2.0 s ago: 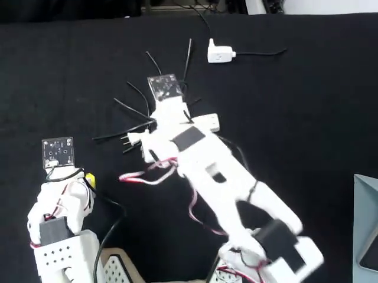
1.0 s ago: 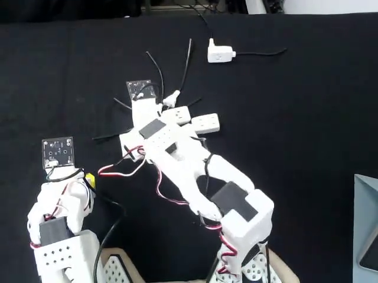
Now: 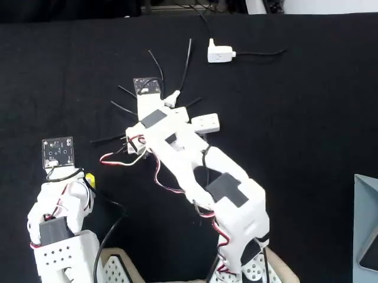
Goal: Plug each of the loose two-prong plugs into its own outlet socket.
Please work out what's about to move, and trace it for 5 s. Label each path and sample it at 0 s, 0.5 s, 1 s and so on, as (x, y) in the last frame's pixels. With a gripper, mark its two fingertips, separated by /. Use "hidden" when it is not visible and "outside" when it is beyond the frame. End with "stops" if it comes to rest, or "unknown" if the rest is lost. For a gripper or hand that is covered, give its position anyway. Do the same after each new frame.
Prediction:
white two-prong plug with black cord: hidden hidden hidden (152, 175) hidden hidden hidden hidden hidden (151, 173) (148, 163)
white outlet socket with black cord: (173, 117) hidden hidden (168, 121) stops
right gripper: (147, 130)/(157, 128) (148, 139)/(158, 136) (157, 144)/(166, 139) (150, 180)/(158, 175) (152, 185)/(161, 179) (148, 180)/(157, 175) (147, 180)/(155, 174) (146, 179)/(154, 173) (147, 178)/(156, 172) (148, 178)/(156, 172) (144, 169)/(154, 163)

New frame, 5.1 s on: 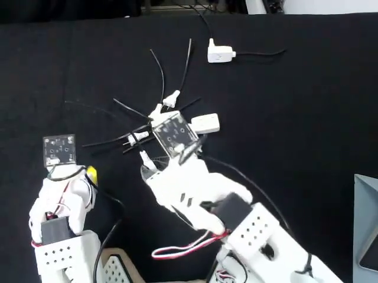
white two-prong plug with black cord: (148, 161) (150, 165) (152, 168) (165, 162) (181, 152) (197, 143) (219, 133) stops
left gripper: (92, 167)/(88, 167) (115, 156)/(111, 156) (138, 145)/(133, 145) (142, 144)/(138, 145) (142, 146)/(138, 147) (142, 148)/(138, 149) (146, 151)/(140, 149) (160, 143)/(148, 131) (168, 126)/(155, 114) (172, 126)/(161, 111) (168, 124)/(158, 112)
right gripper: (144, 167)/(153, 160) (146, 171)/(155, 164) (148, 175)/(157, 168) (160, 167)/(171, 160) (175, 156)/(187, 150) (191, 145)/(203, 140) (212, 130)/(224, 130) stops

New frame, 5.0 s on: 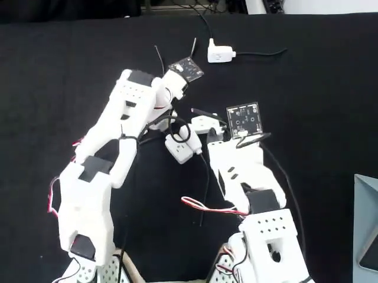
white outlet socket with black cord: (164, 119) hidden hidden (148, 187) (148, 187) (148, 186) (145, 185) (142, 179) (135, 176) (135, 174) (142, 182)
left gripper: (168, 124)/(158, 112) (163, 151)/(152, 140) (153, 195)/(142, 183) (154, 202)/(142, 189) (158, 201)/(145, 188) (156, 197)/(143, 183) (155, 191)/(139, 177) (152, 182)/(134, 169) (148, 177)/(130, 166) (146, 177)/(130, 166) (152, 187)/(135, 173)

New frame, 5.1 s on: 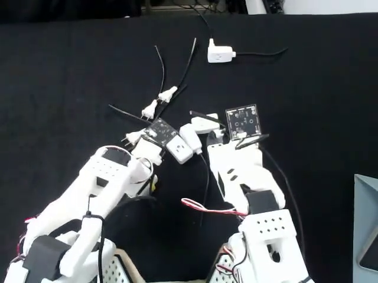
white two-prong plug with black cord: (219, 134) (213, 135) (177, 158) (153, 164) (148, 163) (149, 165) (148, 171) (151, 178) (151, 180) hidden hidden
white outlet socket with black cord: (144, 185) (143, 185) (142, 185) (142, 185) (142, 185) (142, 185) (141, 189) (144, 192) (144, 193) (144, 193) (149, 189)
left gripper: (154, 189)/(136, 175) (140, 173)/(124, 161) (110, 168)/(99, 164) (94, 164)/(89, 163) stops
right gripper: (211, 131)/(224, 131) (206, 134)/(218, 132) (170, 159)/(182, 153) (147, 168)/(158, 161) (143, 168)/(154, 161) (144, 170)/(155, 163) (145, 176)/(155, 169) (147, 182)/(157, 175) (148, 185)/(158, 178) (146, 183)/(156, 176) (152, 179)/(162, 172)

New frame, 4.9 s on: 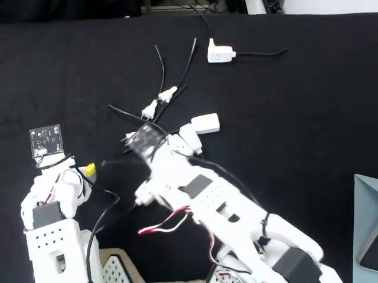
white two-prong plug with black cord: hidden (165, 163) (165, 165) hidden (168, 171) (168, 171) (168, 171) (168, 171) (168, 171) (167, 168) hidden
white outlet socket with black cord: (147, 191) (156, 179) (156, 180) (158, 180) (160, 180) stops
left gripper: (94, 164)/(89, 164) (94, 165)/(90, 165) (94, 165)/(90, 165) (94, 165)/(90, 165) (94, 165)/(90, 165) (97, 167)/(92, 167) (106, 166)/(100, 166) (129, 187)/(122, 185) (151, 197)/(137, 185) (159, 194)/(145, 178) (164, 192)/(151, 176)
right gripper: (150, 182)/(160, 175) (159, 167)/(170, 161) (159, 169)/(171, 163) (162, 173)/(173, 166) (164, 171)/(176, 163) (184, 150)/(199, 146) (203, 133)/(216, 132) (215, 124)/(221, 126) stops

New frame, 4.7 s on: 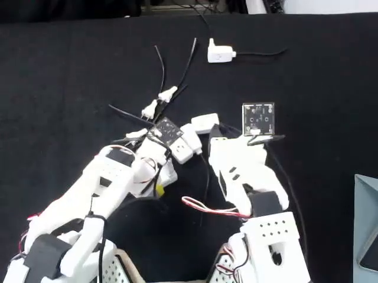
white two-prong plug with black cord: (167, 167) hidden hidden hidden hidden (136, 87) (134, 86) (132, 87) (130, 88) hidden hidden
white outlet socket with black cord: (162, 179) (163, 181) (164, 180) (149, 128) (137, 98) (133, 96) (132, 96) (128, 96) (125, 96) (120, 105) (115, 116)
left gripper: (163, 192)/(148, 176) (165, 193)/(152, 177) (167, 189)/(155, 176) (151, 141)/(140, 130) (140, 100)/(127, 92) (135, 79)/(120, 76) (133, 80)/(118, 76) (133, 87)/(117, 82) (132, 95)/(117, 88) (127, 108)/(111, 101) (120, 122)/(104, 114)

